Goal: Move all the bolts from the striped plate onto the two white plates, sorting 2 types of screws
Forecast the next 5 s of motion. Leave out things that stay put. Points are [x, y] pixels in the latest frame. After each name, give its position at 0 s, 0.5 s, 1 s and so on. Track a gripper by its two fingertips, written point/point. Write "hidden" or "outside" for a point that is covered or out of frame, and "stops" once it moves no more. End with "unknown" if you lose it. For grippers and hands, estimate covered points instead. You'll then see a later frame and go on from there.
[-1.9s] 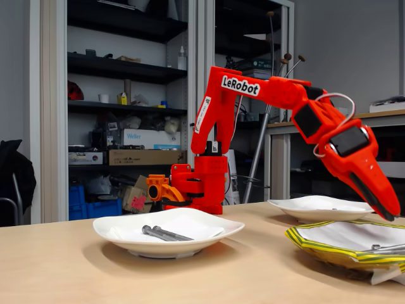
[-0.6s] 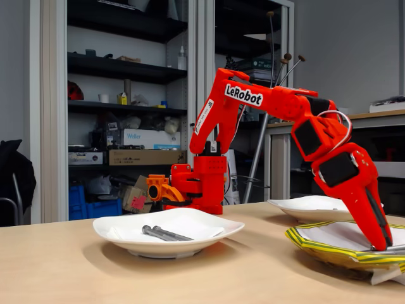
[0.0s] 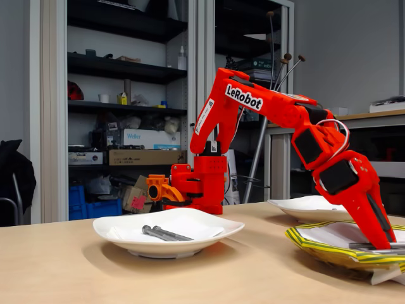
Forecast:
long steel bolt: [381, 246] [373, 237] [366, 211] [379, 222] [383, 234] [378, 239] [377, 239] [370, 225] [358, 216] [278, 204] [196, 212]
short silver bolt: [383, 248] [370, 244] [362, 218] [378, 229] [383, 242] [379, 246] [377, 245] [375, 248] stops
gripper: [392, 259]/[390, 259] [380, 251]/[380, 251] [372, 218]/[372, 218] [393, 231]/[393, 231] [395, 244]/[395, 244] [387, 247]/[386, 247] [387, 246]/[387, 247] [383, 223]/[383, 223] [380, 230]/[380, 230] [279, 204]/[279, 204] [180, 206]/[179, 205]

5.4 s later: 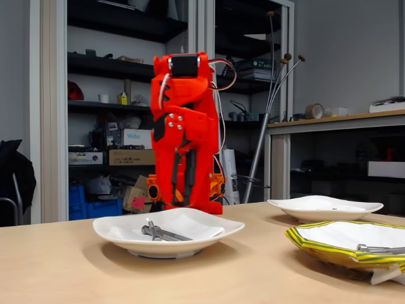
short silver bolt: [374, 249] [374, 249] [374, 249] [378, 251] [386, 252] [388, 248] [384, 248] [380, 250] [380, 250] [378, 250] [365, 238]
gripper: [195, 208]/[187, 207] [359, 207]/[357, 205] [374, 233]/[373, 232] [376, 256]/[373, 256] [382, 258]/[379, 259] [399, 249]/[396, 250] [383, 249]/[381, 250] [380, 243]/[378, 243] [374, 245]/[374, 245] [375, 259]/[374, 259] [366, 240]/[365, 240]

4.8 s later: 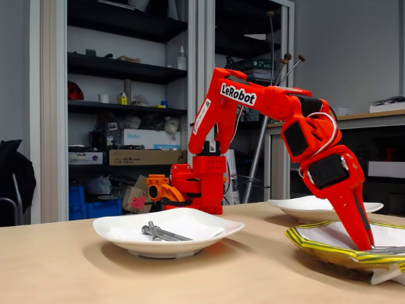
short silver bolt: [376, 250] [348, 220] [321, 190] [313, 205] [312, 210] stops
long steel bolt: [382, 251] [382, 251] [382, 251] [382, 251] [382, 251] [382, 251] [382, 251] [376, 251] [368, 251] [354, 244] [291, 213]
gripper: [370, 256]/[370, 256] [361, 190]/[361, 190] [315, 183]/[315, 183] [332, 181]/[329, 184] [381, 214]/[388, 208] [358, 252]/[365, 252] [355, 251]/[361, 251] [365, 241]/[371, 240] [358, 260]/[361, 261] [356, 256]/[356, 256] [315, 209]/[315, 209]

